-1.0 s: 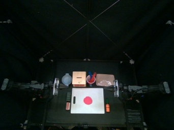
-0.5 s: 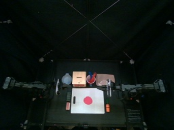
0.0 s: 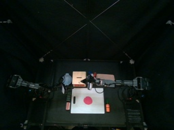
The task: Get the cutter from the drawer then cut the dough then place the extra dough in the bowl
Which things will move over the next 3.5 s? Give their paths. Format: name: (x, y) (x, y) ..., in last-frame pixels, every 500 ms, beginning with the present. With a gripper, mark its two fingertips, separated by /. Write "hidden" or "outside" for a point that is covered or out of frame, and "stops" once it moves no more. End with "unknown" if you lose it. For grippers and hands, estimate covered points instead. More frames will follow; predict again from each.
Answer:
left gripper: (74, 88)/(74, 88) (76, 91)/(75, 90) (78, 91)/(78, 90) (80, 89)/(78, 88) (81, 88)/(77, 86) (80, 87)/(77, 85) (80, 87)/(78, 86) (80, 87)/(79, 86)

